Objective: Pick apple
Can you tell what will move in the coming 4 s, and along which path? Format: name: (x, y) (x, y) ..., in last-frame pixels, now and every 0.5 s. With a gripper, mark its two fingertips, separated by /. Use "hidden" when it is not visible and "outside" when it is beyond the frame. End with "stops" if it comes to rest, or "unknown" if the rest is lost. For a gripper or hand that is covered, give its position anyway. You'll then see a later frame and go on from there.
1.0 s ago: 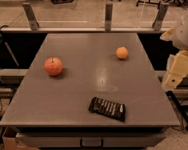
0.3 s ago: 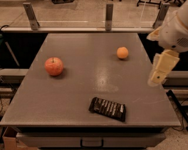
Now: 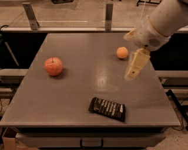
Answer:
red apple: (53, 67) (53, 67) (53, 67) (53, 67) (53, 67) (53, 67) (53, 67) (56, 63) (63, 54)
robot gripper: (128, 79)/(124, 37) (102, 74)/(100, 38) (82, 74)/(81, 42) (67, 77)/(68, 46) (56, 78)/(59, 48) (51, 77)/(55, 53) (47, 75)/(52, 59) (50, 70)/(53, 55) (58, 60)/(61, 45)

